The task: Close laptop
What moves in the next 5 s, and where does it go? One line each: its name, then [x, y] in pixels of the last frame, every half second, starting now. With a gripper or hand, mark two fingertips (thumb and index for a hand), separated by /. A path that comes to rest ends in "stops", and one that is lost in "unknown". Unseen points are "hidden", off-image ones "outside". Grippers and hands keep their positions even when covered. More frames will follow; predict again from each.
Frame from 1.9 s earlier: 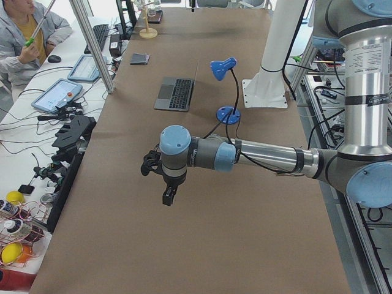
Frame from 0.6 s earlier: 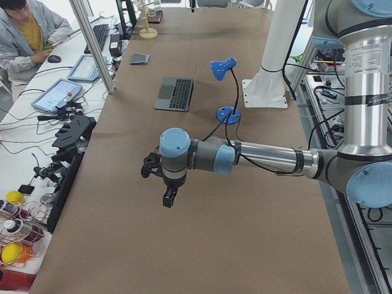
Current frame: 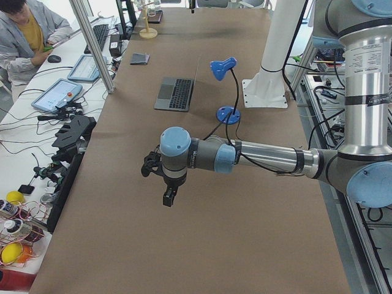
hand on the left: [47, 51]/[52, 50] [43, 55]/[46, 58] outside outside outside outside outside outside outside outside outside
robot's left gripper: [170, 203]/[179, 182] [170, 201]/[177, 181] [170, 175]/[174, 158] [176, 131]/[176, 131] [185, 106]/[185, 106] [198, 93]/[198, 93] [204, 92]/[204, 92] [204, 90]/[204, 90] [198, 86]/[198, 86] [194, 85]/[194, 85] [182, 86]/[182, 86]
robot's right gripper: [192, 12]/[189, 7] [191, 12]/[189, 8] [189, 18]/[189, 15] [196, 29]/[196, 28] [204, 43]/[204, 43] [210, 52]/[210, 52] [206, 56]/[206, 56] [201, 57]/[201, 57] [197, 57]/[197, 57] [192, 56]/[192, 56] [183, 58]/[183, 58]

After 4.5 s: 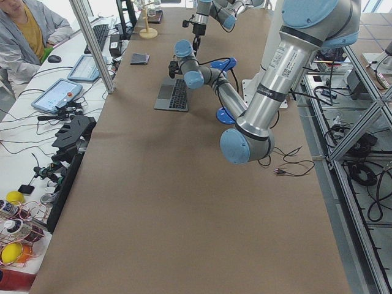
robot's left gripper: [194, 85]/[194, 85] [184, 86]/[184, 86] [169, 90]/[169, 90] [158, 96]/[158, 96] [155, 102]/[155, 102] [155, 102]/[155, 102] [149, 110]/[150, 105] [143, 148]/[152, 134] [151, 188]/[161, 171] [157, 198]/[165, 180] [158, 189]/[166, 170]
robot's right gripper: [193, 56]/[193, 56] [184, 58]/[184, 58] [175, 62]/[175, 62] [167, 68]/[167, 68] [162, 75]/[162, 75] [160, 75]/[160, 75] [159, 53]/[160, 51] [174, 26]/[175, 23] [185, 9]/[183, 3] [187, 6]/[185, 0] [187, 5]/outside

